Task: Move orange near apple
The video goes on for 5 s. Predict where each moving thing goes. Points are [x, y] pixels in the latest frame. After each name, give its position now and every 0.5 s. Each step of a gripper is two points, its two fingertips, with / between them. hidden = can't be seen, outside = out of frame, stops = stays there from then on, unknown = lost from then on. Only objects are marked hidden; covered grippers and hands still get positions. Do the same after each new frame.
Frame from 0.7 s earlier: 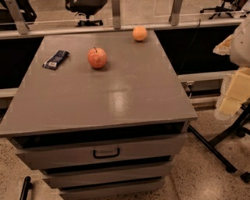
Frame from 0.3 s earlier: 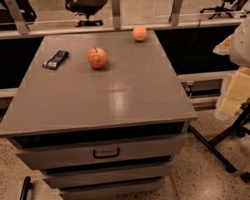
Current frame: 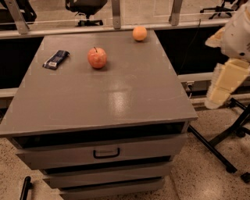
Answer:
robot gripper: [211, 106]/[206, 43] [185, 74]/[187, 21] [166, 53]/[175, 10] [147, 44]/[164, 13] [139, 40]/[160, 13] [135, 38]/[159, 12] [132, 33]/[160, 10] [131, 35]/[159, 17] [133, 37]/[151, 24] [136, 38]/[143, 28] [136, 37]/[142, 28]

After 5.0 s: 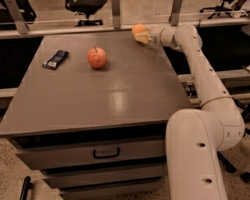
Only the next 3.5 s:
orange: [139, 31] [135, 34] [131, 37] [128, 46] [126, 49] [123, 50] [121, 50] [120, 51]
robot gripper: [136, 37]/[142, 28] [133, 40]/[138, 31] [130, 44]/[135, 34] [127, 51]/[132, 41] [125, 55]/[129, 45] [123, 56]/[127, 45] [122, 57]/[125, 45] [120, 57]/[123, 45]

